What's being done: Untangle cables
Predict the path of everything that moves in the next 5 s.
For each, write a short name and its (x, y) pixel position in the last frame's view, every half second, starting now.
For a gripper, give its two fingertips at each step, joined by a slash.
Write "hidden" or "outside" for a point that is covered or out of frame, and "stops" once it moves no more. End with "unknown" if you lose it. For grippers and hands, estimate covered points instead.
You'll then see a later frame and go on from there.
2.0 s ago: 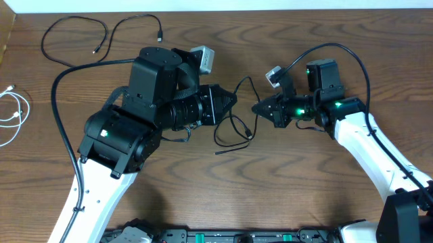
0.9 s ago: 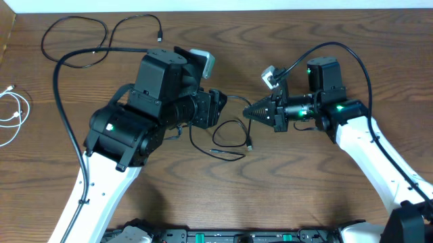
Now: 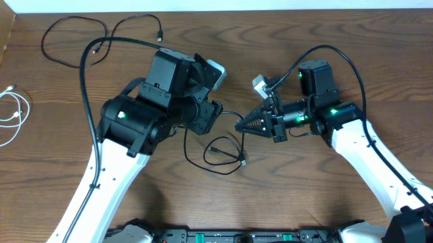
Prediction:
coiled black USB cable: (217, 147) (218, 149) (218, 150) (220, 152) (222, 152) (206, 130) (179, 100) (151, 98) (123, 95) (111, 96) hidden
robot's left gripper: (202, 97)/(221, 110) (208, 111)/(222, 128) (209, 100)/(222, 119) (211, 113)/(217, 122) (215, 121)/(216, 122) (218, 108)/(219, 110) (157, 78)/(159, 78) (128, 57)/(129, 57) (69, 63)/(71, 62) (33, 52)/(34, 51) (3, 44)/(5, 44)
robot's right gripper: (236, 128)/(236, 128) (235, 132)/(235, 132) (235, 137)/(235, 137) (234, 137)/(234, 137) (234, 136)/(234, 136) (229, 128)/(238, 115) (232, 113)/(252, 110) (242, 111)/(265, 117) stops

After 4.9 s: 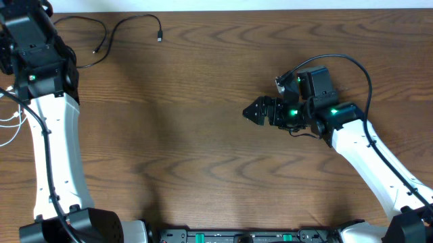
coiled black USB cable: hidden (76, 103) (90, 100) (90, 101) (90, 104) (90, 106) (88, 108) stops
robot's left gripper: outside (30, 48)/(31, 48) (53, 66)/(54, 66) (50, 89)/(51, 88) (66, 99)/(67, 98) (52, 121)/(66, 106) (37, 105)/(51, 91) (50, 107)/(51, 106) (67, 120)/(68, 119) (48, 106)/(53, 102) (64, 68)/(78, 42)
robot's right gripper: (244, 113)/(267, 119) (244, 114)/(268, 120) (245, 115)/(268, 121) (245, 115)/(268, 121) (245, 116)/(269, 123) (246, 116)/(270, 122) (246, 117)/(270, 123) (246, 117)/(270, 123) (247, 116)/(271, 122) (247, 116)/(271, 122) (264, 110)/(288, 120)

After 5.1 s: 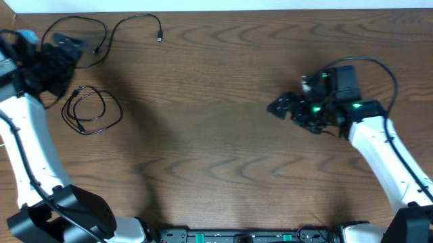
robot's left gripper: (78, 70)/(91, 43) (174, 90)/(201, 80) (182, 93)/(218, 94) (133, 133)/(175, 135) (117, 165)/(159, 168) stops
robot's right gripper: (271, 107)/(294, 120) (305, 111)/(329, 128) (315, 117)/(344, 129) (326, 144)/(362, 147) (325, 150)/(360, 152) (321, 163)/(355, 167) (318, 173)/(353, 177) (319, 161)/(356, 158) (311, 145)/(349, 135) (318, 139)/(357, 133) (319, 138)/(357, 133)

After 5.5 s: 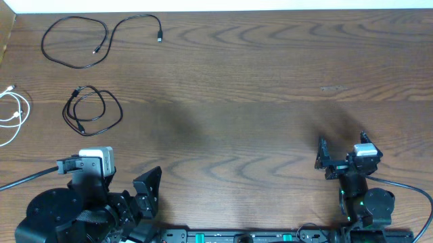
robot's left gripper: (117, 166)/(160, 169) (117, 166)/(160, 169) (117, 166)/(160, 169) (117, 166)/(160, 169) (116, 167)/(158, 168) (124, 149)/(166, 158) (127, 160)/(165, 166) (134, 152)/(170, 159) (138, 145)/(173, 152) (139, 131)/(175, 139) (128, 136)/(163, 137)

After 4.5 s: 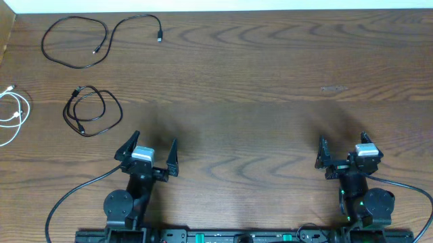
robot's left gripper: (139, 131)/(175, 139) (128, 136)/(163, 137) stops

